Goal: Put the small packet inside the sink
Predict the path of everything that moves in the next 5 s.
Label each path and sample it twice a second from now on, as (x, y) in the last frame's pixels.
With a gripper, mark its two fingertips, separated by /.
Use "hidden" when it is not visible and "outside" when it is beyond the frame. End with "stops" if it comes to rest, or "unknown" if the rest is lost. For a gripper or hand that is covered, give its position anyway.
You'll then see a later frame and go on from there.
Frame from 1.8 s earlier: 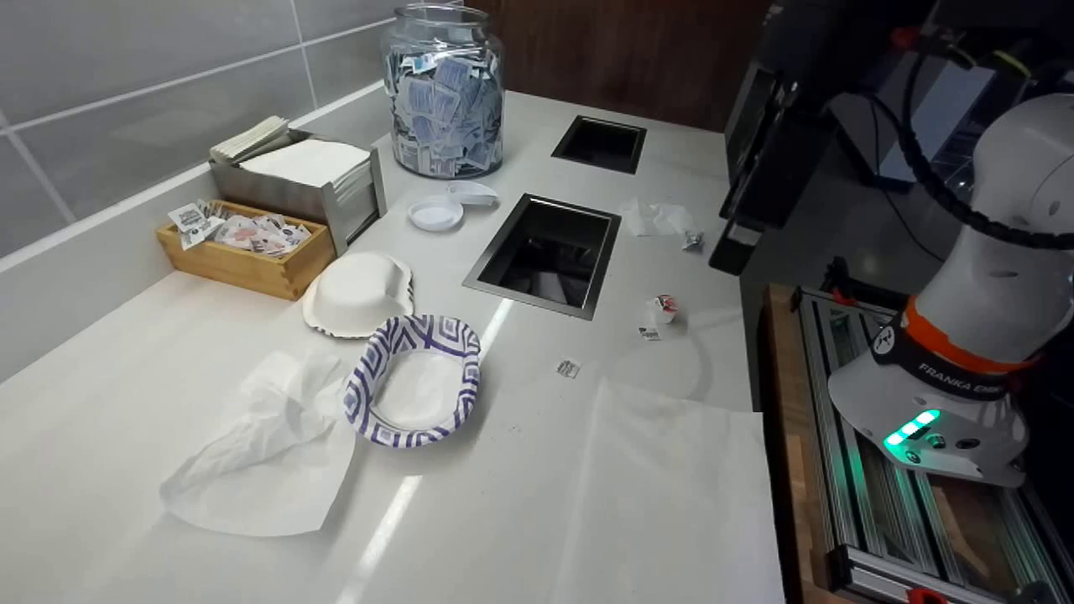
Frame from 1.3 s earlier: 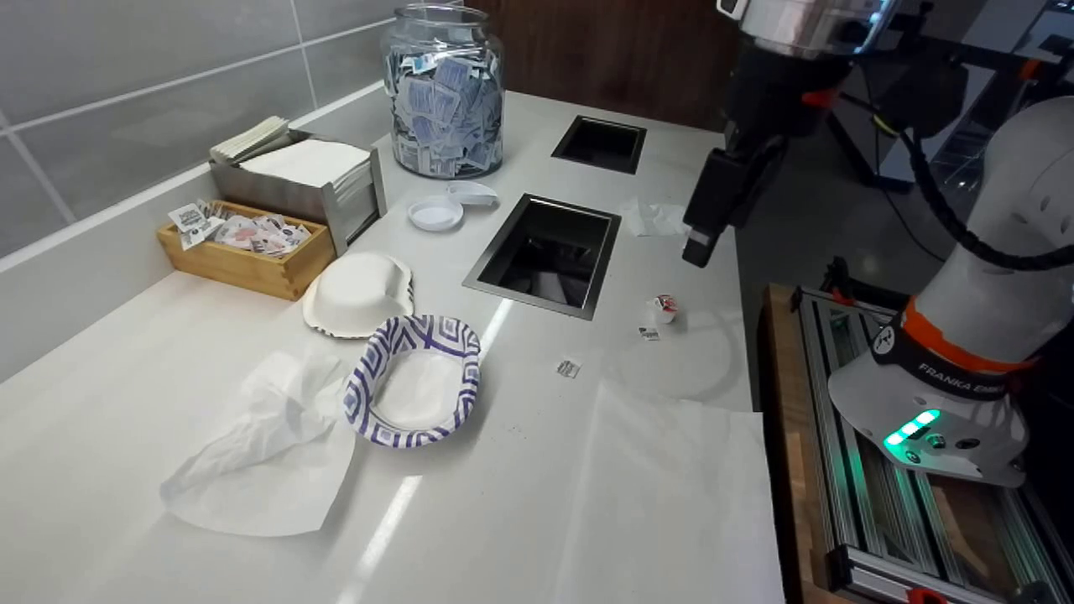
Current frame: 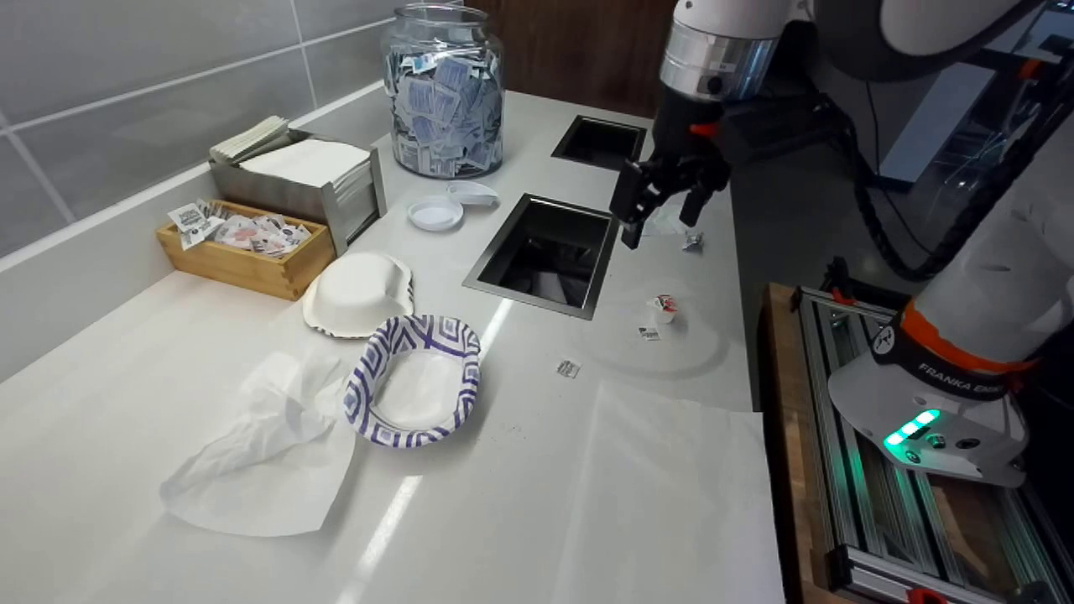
gripper: (683, 222)/(631, 244) (687, 258)/(633, 276) (690, 271)/(638, 290) (690, 272)/(638, 291) (689, 271)/(638, 291) (689, 287)/(634, 305) (681, 298)/(628, 316) (663, 304)/(621, 318) (667, 304)/(614, 322) (660, 315)/(623, 328) (652, 322)/(637, 327)

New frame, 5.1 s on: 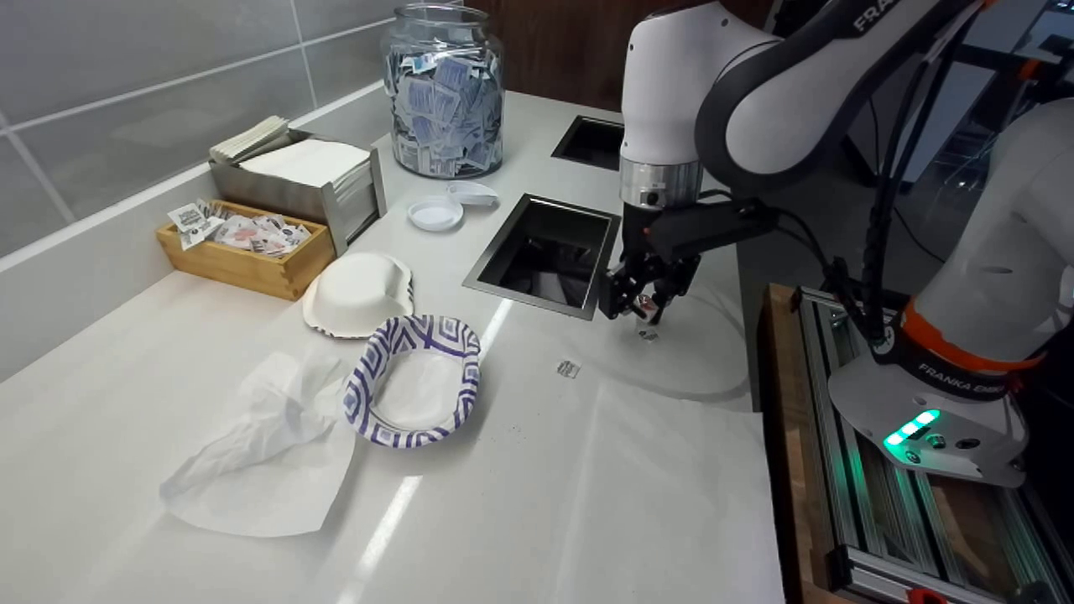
gripper: (652, 322)/(639, 327) (647, 324)/(646, 324) (657, 308)/(631, 318) (674, 291)/(622, 311) (674, 286)/(623, 309) (673, 285)/(624, 310) (664, 290)/(628, 313) (652, 300)/(639, 309) stops

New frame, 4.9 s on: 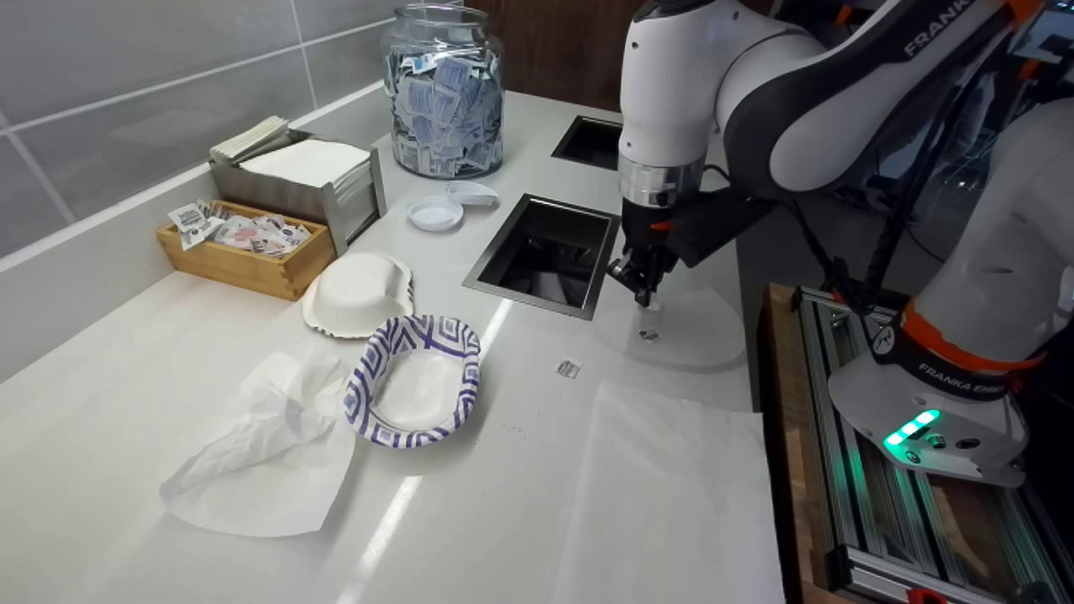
small white creamer packet with red label: (649, 304) (649, 304) (649, 304) (649, 304) (649, 304) (646, 303) (641, 302) (634, 278) (634, 208) (631, 162) (625, 135)
gripper: (645, 299)/(642, 302) (652, 280)/(628, 298) (658, 265)/(617, 297) (661, 273)/(619, 305) (657, 283)/(615, 313) (642, 299)/(622, 313) (633, 304)/(630, 305) (627, 288)/(625, 289) (624, 208)/(621, 209) (633, 155)/(631, 155) (617, 132)/(614, 132)

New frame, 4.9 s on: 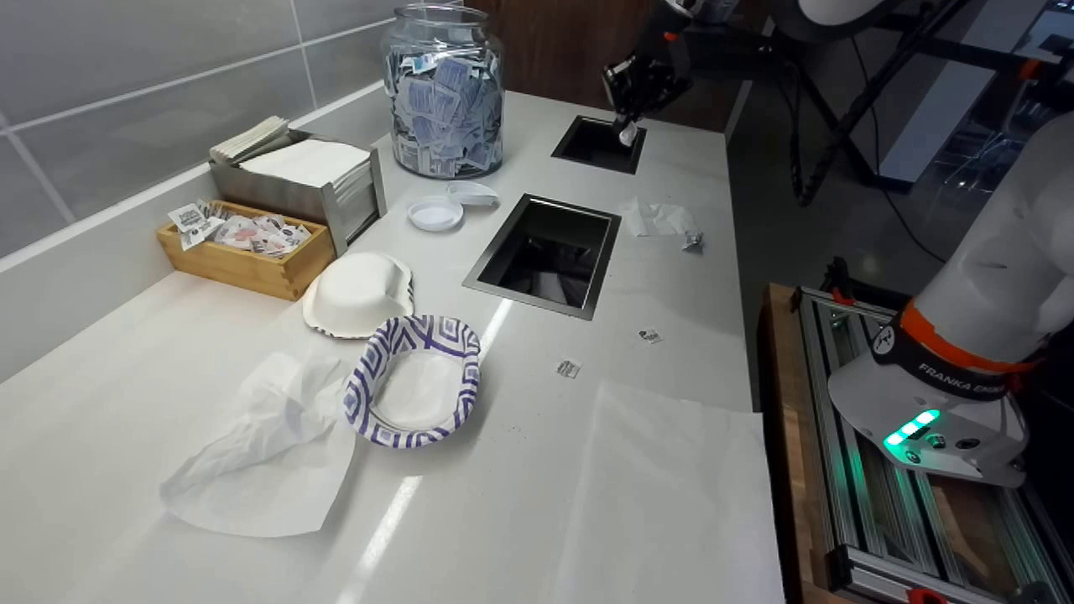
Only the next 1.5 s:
gripper: (620, 133)/(617, 133) (603, 138)/(598, 138) (605, 142)/(575, 146) (610, 134)/(561, 141)

